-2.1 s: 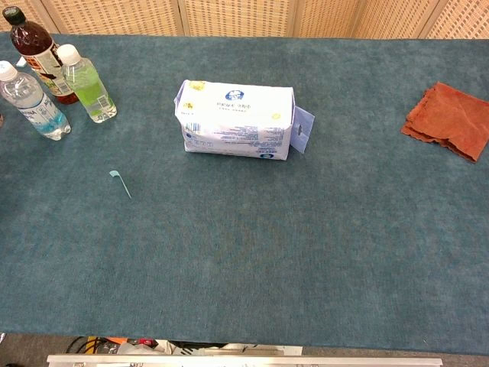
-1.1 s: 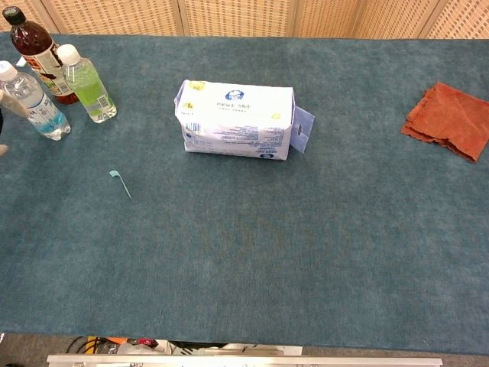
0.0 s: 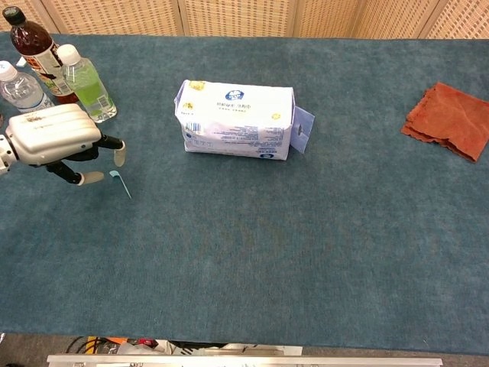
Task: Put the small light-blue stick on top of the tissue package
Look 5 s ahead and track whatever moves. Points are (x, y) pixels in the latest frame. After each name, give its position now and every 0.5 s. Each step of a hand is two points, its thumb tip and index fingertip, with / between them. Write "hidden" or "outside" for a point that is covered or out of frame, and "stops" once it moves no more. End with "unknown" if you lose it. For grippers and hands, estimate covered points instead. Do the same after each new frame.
small light-blue stick: (121, 183) (121, 183) (121, 183) (121, 183) (121, 183) (120, 184) (118, 185) (115, 167) (135, 141) (175, 128) (198, 112)
white five-fingered robot hand: (103, 176)/(119, 165) (110, 184)/(123, 175) (115, 189)/(125, 182) (119, 191)/(127, 183) (121, 193)/(127, 187) (124, 194)/(127, 189) (126, 194)/(126, 190) (124, 174)/(124, 171) (143, 151)/(144, 147) (178, 135)/(180, 131) (208, 121)/(209, 116)

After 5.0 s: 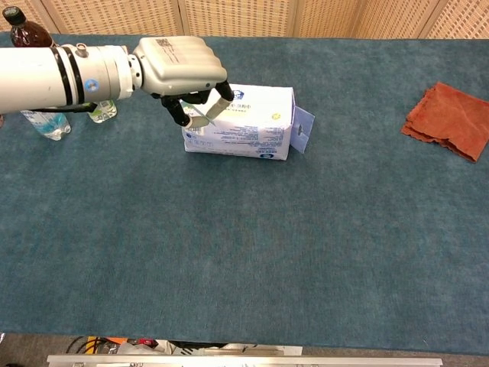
small light-blue stick: (198, 112) (217, 108) (226, 108) stops
white five-fingered robot hand: (208, 121)/(209, 116) (225, 115)/(227, 110) (232, 115)/(237, 110) (231, 101)/(242, 97) (215, 102)/(234, 92) (206, 102)/(228, 97) (201, 98)/(223, 100) (194, 99)/(215, 102) stops

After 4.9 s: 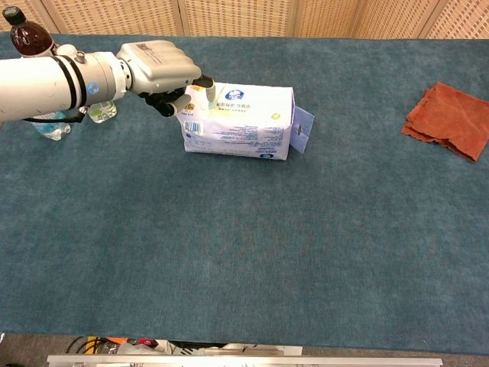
white five-fingered robot hand: (190, 98)/(211, 101) (193, 103)/(214, 106) (196, 107)/(218, 110) (189, 105)/(211, 107) (186, 105)/(208, 108) (189, 105)/(210, 108) (195, 104)/(216, 107) (196, 104)/(217, 107) (195, 100)/(216, 102) (188, 99)/(209, 102) (184, 104)/(205, 106)

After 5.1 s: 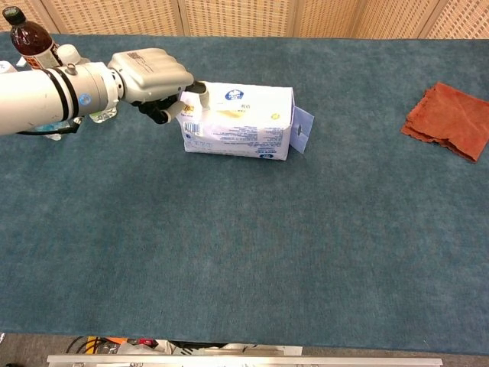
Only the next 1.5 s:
white five-fingered robot hand: (183, 105)/(205, 107) (173, 99)/(196, 96) (112, 88)/(138, 62) (11, 93)/(26, 52)

